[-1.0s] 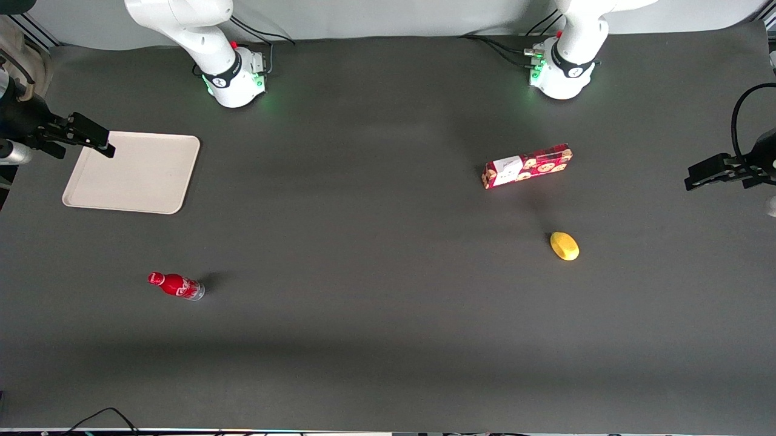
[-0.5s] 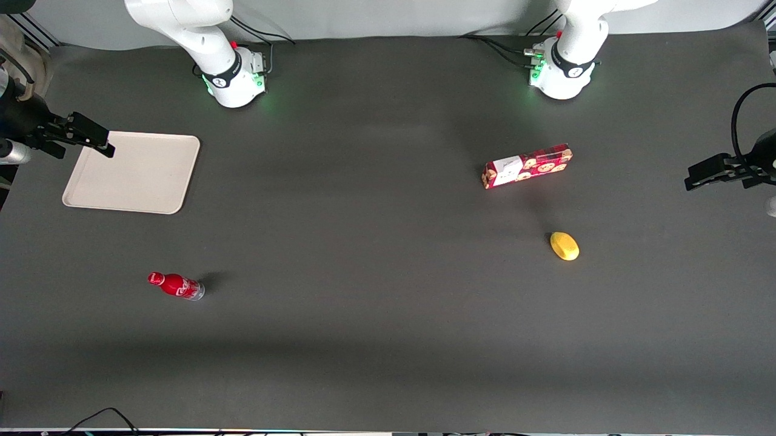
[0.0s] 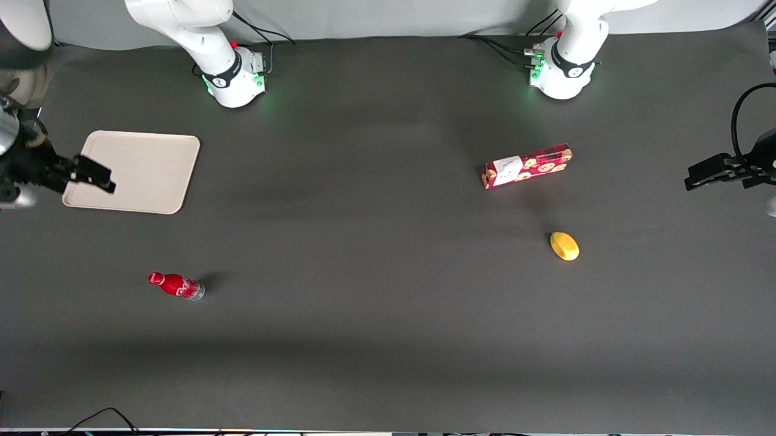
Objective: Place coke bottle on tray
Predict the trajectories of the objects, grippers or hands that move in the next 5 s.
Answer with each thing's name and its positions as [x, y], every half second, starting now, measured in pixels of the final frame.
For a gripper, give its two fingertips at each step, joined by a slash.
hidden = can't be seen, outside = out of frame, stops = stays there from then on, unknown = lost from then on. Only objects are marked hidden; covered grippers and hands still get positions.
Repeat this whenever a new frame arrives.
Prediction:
red coke bottle: [178, 286] [178, 286] [178, 286] [178, 286] [178, 286] [178, 286] [178, 286] [177, 287] [163, 266] [150, 237] [176, 207]
gripper: [69, 187]/[113, 187] [108, 269]/[148, 268] [120, 288]/[157, 286] [140, 292]/[176, 288] [147, 289]/[183, 284] [147, 288]/[180, 284] [152, 285]/[178, 282] [158, 284]/[173, 283] [149, 278]/[164, 276] [124, 231]/[141, 231] [155, 203]/[170, 202]

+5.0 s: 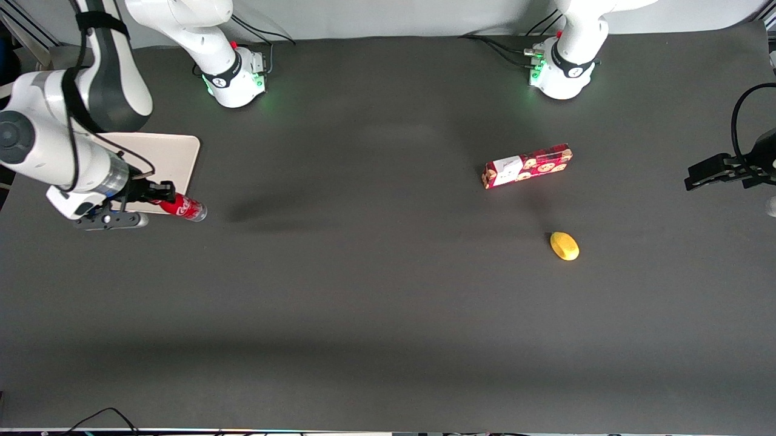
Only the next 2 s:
red coke bottle: [179, 205] [208, 202] stops
gripper: [159, 201]/[174, 200] [190, 197]/[204, 196] [195, 194]/[208, 193] [194, 194]/[207, 193] [178, 195]/[211, 192]

